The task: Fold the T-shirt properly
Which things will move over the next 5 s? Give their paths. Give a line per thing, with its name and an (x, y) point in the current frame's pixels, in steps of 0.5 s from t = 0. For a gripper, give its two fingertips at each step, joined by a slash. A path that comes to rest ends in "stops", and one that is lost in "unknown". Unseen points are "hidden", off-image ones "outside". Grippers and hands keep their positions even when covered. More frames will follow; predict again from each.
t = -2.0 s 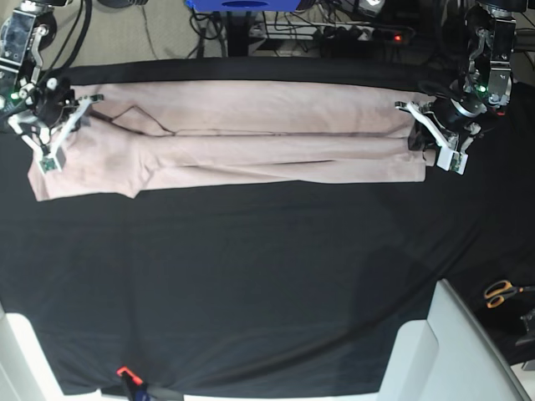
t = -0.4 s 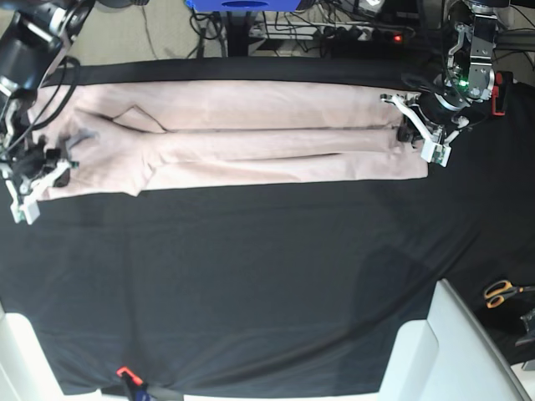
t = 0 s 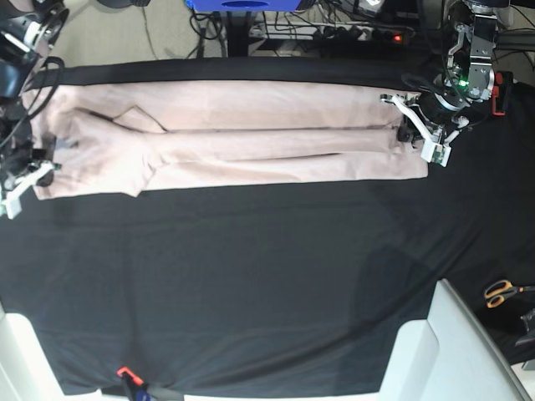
robot's left gripper: (402, 141)/(402, 140) (402, 140)/(401, 140) (425, 156)/(396, 147) (427, 175)/(427, 175) (455, 138)/(446, 139) (456, 142)/(429, 147) (436, 145)/(412, 148) (446, 145)/(415, 147) (440, 148)/(411, 153) (428, 154)/(397, 158) (415, 147)/(406, 148)
robot's right gripper: (49, 187)/(48, 187) (19, 206)/(18, 206) (31, 196)/(30, 196) (40, 175)/(39, 175) (41, 150)/(40, 150) (44, 140)/(43, 140) (44, 141)/(43, 141) (63, 145)/(62, 145) (68, 147)/(67, 147) (63, 149)/(62, 149) (45, 148)/(44, 147)

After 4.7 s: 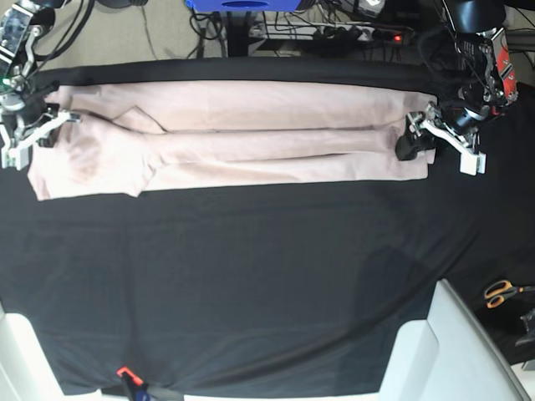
pink T-shirt: (229, 135) (229, 135) (224, 136) (194, 136) (173, 137) (167, 137) stops
robot's left gripper: (425, 152)/(400, 155) (411, 147)/(408, 147) (411, 157)/(408, 156) (320, 148)/(316, 147) (242, 147)/(238, 146) (211, 154)/(208, 152) (197, 153)/(193, 151) (190, 167)/(173, 158) (204, 221)/(172, 202) (419, 147)/(419, 147) (439, 131)/(439, 131)
robot's right gripper: (50, 149)/(49, 149) (45, 147)/(44, 147) (42, 162)/(41, 161) (44, 161)/(43, 161) (44, 161)/(43, 161) (43, 161)/(43, 161) (43, 161)/(42, 161) (44, 161)/(43, 161) (58, 157)/(57, 157) (126, 166)/(125, 166) (27, 155)/(8, 140)

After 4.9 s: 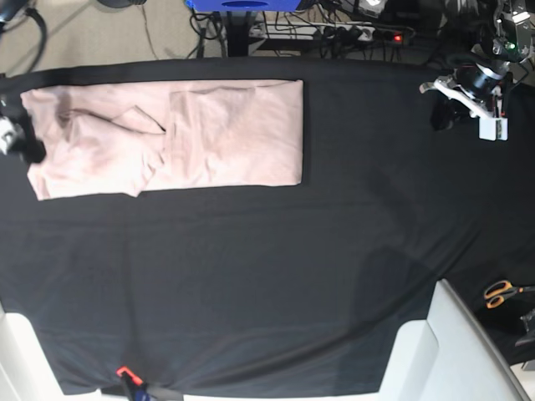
pink T-shirt: (164, 137) (164, 137) (164, 137) (165, 137) (166, 137) (170, 138) (192, 137) (221, 136) (232, 138) stops
robot's left gripper: (437, 130)/(437, 130) (438, 123)/(438, 123) (438, 117)/(437, 117) (437, 117)/(437, 117) (436, 115)/(436, 115) (433, 113)/(433, 113) (434, 113)/(433, 113) (435, 112)/(435, 112) (425, 101)/(425, 101) (415, 102)/(415, 102) (415, 101)/(415, 101)
robot's right gripper: (34, 168)/(17, 157) (32, 148)/(20, 126) (61, 149)/(48, 134) (61, 139)/(56, 134) (60, 140)/(59, 139) (72, 158)/(71, 158) (134, 139)/(132, 140) (202, 133)/(200, 134) (252, 134)/(250, 135) (252, 134)/(250, 135) (263, 135)/(260, 136)

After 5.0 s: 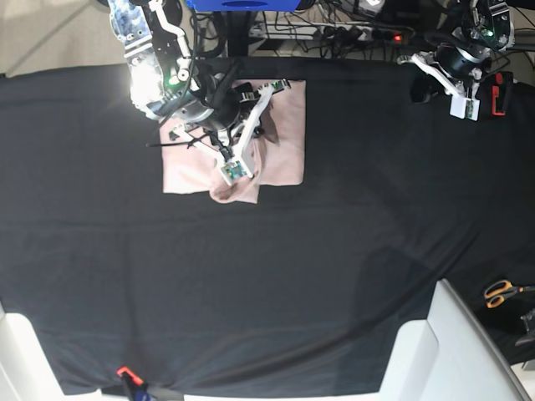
pink T-shirt: (232, 138) (234, 135) (235, 133) (235, 131) (235, 129) (235, 129) (235, 129) (234, 131) (233, 132) (239, 126) (262, 137)
robot's left gripper: (415, 101)/(415, 101) (416, 101)/(416, 101) (451, 105)/(451, 105) (426, 102)/(426, 102) (386, 120)/(386, 119) (375, 135)/(349, 121) (340, 132)/(312, 125) (297, 138)/(269, 131) (278, 138)/(271, 136) (291, 136)/(287, 133) (293, 183)/(291, 176)
robot's right gripper: (263, 135)/(260, 136) (287, 131)/(266, 142) (242, 150)/(240, 150) (274, 150)/(273, 151) (272, 185)/(271, 186) (168, 154)/(166, 154) (166, 140)/(165, 140) (165, 137)/(164, 138) (165, 136)/(164, 137) (111, 158)/(109, 158) (110, 157)/(109, 157)

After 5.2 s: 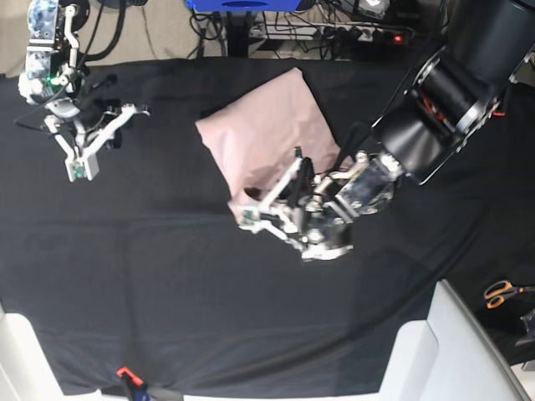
pink T-shirt: (273, 146) (258, 157) (249, 165) (247, 170) stops
robot's left gripper: (288, 196)/(287, 190) (246, 208)/(246, 201) (236, 213)/(236, 206) (238, 215)/(238, 208) (243, 275)/(236, 233) (270, 218)/(270, 218) (266, 129)/(266, 129) (274, 111)/(274, 111) (286, 137)/(286, 137) (304, 193)/(304, 193) (309, 196)/(309, 196)
robot's right gripper: (115, 150)/(114, 150) (115, 151)/(113, 151) (114, 147)/(113, 147) (114, 147)/(113, 147) (114, 145)/(113, 145) (171, 126)/(170, 127) (239, 125)/(238, 126) (231, 120)/(230, 121) (225, 130)/(224, 131) (253, 138)/(252, 139) (220, 146)/(219, 147)

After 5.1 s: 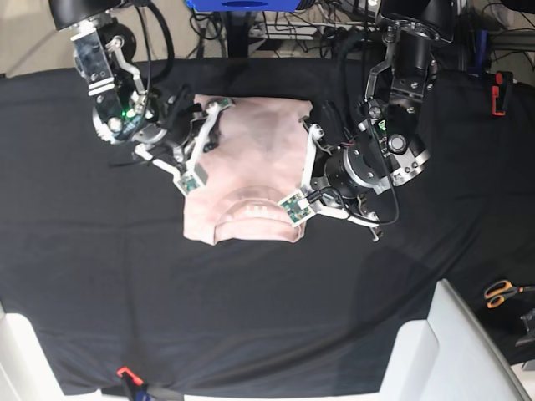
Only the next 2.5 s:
robot's left gripper: (309, 196)/(309, 196) (311, 194)/(311, 194) (308, 157)/(307, 157) (340, 4)/(340, 4) outside (323, 3)/(323, 3)
robot's right gripper: (216, 149)/(214, 149) (201, 154)/(200, 154) (211, 156)/(209, 157) (161, 46)/(159, 46) outside outside

